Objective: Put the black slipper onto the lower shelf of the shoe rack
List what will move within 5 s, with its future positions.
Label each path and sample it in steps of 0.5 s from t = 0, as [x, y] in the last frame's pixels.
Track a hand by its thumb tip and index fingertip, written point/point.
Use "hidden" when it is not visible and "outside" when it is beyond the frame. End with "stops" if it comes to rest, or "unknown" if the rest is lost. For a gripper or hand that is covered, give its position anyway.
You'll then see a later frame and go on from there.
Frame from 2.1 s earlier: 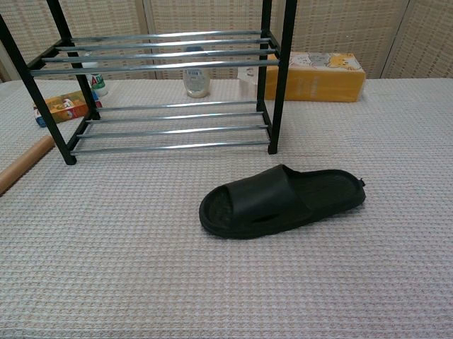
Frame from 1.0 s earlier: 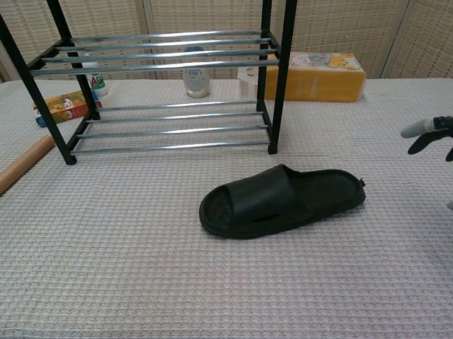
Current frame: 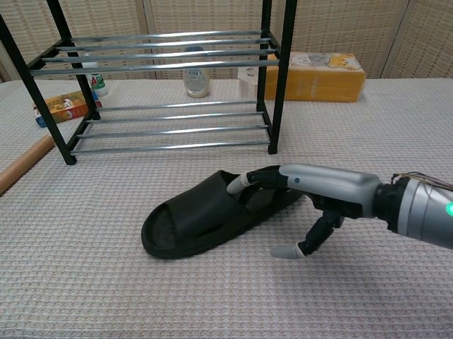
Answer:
black slipper: [222, 213] [158, 224] [144, 226] [144, 226] [144, 226] [144, 226] [155, 224] [177, 220] [180, 220] [177, 222] [152, 227]
left robot hand: outside outside outside [34, 198]/[89, 129] [46, 204]/[108, 146] [67, 215]/[139, 174] [97, 225]/[169, 178] [139, 224]/[208, 162] [136, 223]/[202, 168] [128, 231]/[185, 187] [119, 227]/[153, 188]
right robot hand: [273, 252]/[229, 191] [208, 247]/[165, 186] [247, 202]/[200, 138] [378, 130]/[326, 49] [449, 113]/[413, 20] [452, 120]/[445, 26] outside outside outside outside outside

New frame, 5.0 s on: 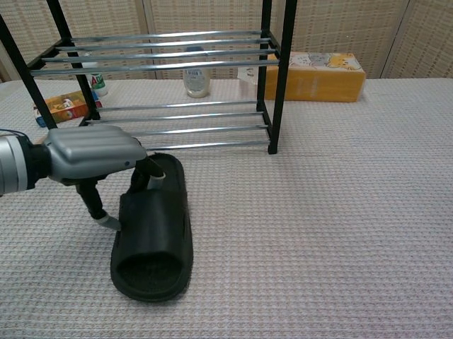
black slipper: [152, 227] [151, 211] [158, 208] [158, 209] [158, 211] [159, 232] [151, 250] [151, 250] [151, 250] [154, 237] [161, 205]
left robot hand: [119, 227]/[153, 188] [121, 220]/[146, 167] [120, 212]/[170, 138] [106, 201]/[167, 140] [99, 220]/[165, 170] [85, 249]/[156, 193] [84, 222]/[155, 166] [67, 245]/[142, 186] [81, 257]/[154, 198] [100, 250]/[161, 192] [115, 226]/[155, 164]

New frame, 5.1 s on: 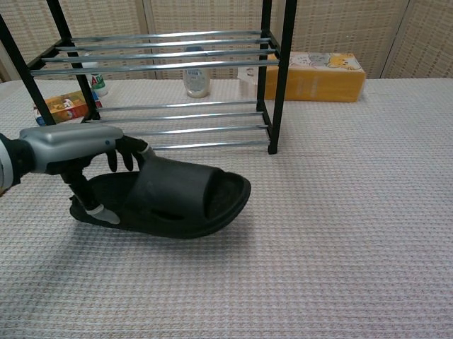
black slipper: [163, 198] [165, 155] [165, 139] [162, 134] [160, 130] [159, 125] [156, 126] [156, 126] [156, 126] [156, 126] [162, 129]
left robot hand: [118, 221]/[154, 158] [134, 181]/[147, 126] [143, 162]/[148, 112] [145, 155]/[149, 108] [146, 149]/[149, 105] [147, 143]/[149, 100] [144, 146]/[147, 96] [131, 152]/[136, 96] [112, 162]/[124, 105] [111, 173]/[128, 119] [122, 182]/[144, 133]

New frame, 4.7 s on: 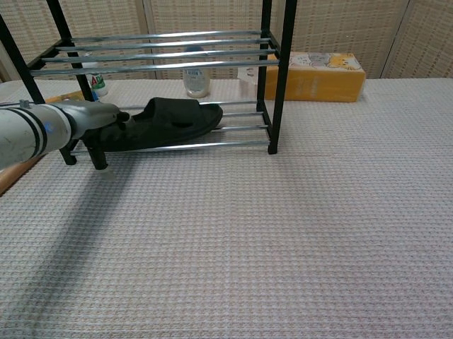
black slipper: [156, 126] [165, 131] [168, 132] [168, 132] [168, 132] [168, 132] [170, 133] [187, 127] [201, 125] [207, 123] [207, 122]
left robot hand: [114, 177]/[134, 126] [128, 186]/[150, 139] [132, 177]/[155, 129] [128, 171]/[160, 117] [92, 191]/[130, 137] [52, 208]/[88, 152] [72, 202]/[103, 151] [107, 207]/[140, 156] [144, 208]/[178, 156] [175, 208]/[206, 155] [180, 201]/[211, 145]

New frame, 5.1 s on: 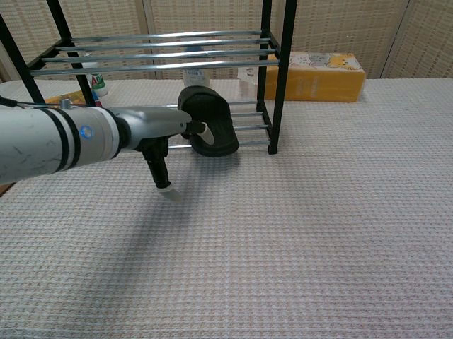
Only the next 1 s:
left robot hand: [180, 200]/[212, 143] [106, 199]/[143, 133] outside

